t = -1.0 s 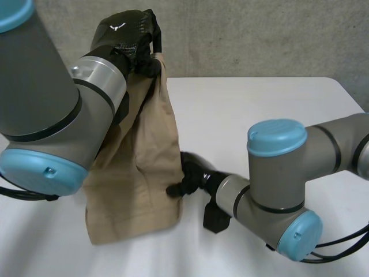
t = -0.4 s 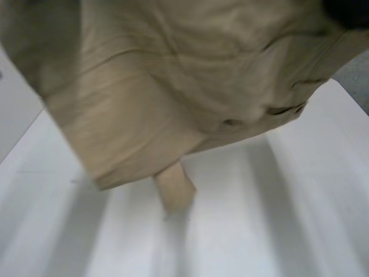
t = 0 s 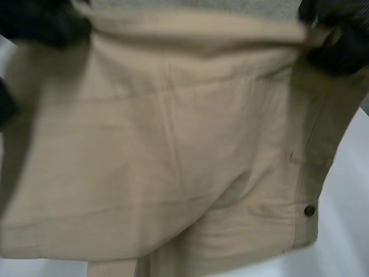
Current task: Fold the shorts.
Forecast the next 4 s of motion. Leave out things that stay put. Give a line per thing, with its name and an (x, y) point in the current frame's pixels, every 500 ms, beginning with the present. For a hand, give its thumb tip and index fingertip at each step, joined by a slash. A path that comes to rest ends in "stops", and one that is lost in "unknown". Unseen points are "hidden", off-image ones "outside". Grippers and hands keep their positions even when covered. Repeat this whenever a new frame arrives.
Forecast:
khaki shorts: (173, 147) (193, 190) (196, 176) (196, 176) (196, 173) (196, 167) (196, 166) (199, 171) (201, 177)
left robot hand: (85, 29)/(86, 5) (134, 107)/(134, 96) (143, 104)/(146, 55) (131, 189)/(139, 145) (127, 251)/(139, 220) (124, 242)/(136, 207) (122, 228)/(131, 196) (110, 214)/(118, 190) (98, 201)/(105, 184)
right robot hand: (313, 58)/(303, 20) (254, 118)/(247, 102) (256, 95)/(247, 44) (275, 181)/(258, 138) (280, 224)/(263, 195) (277, 211)/(261, 187) (279, 195)/(267, 182) (297, 181)/(287, 168) (315, 167)/(306, 154)

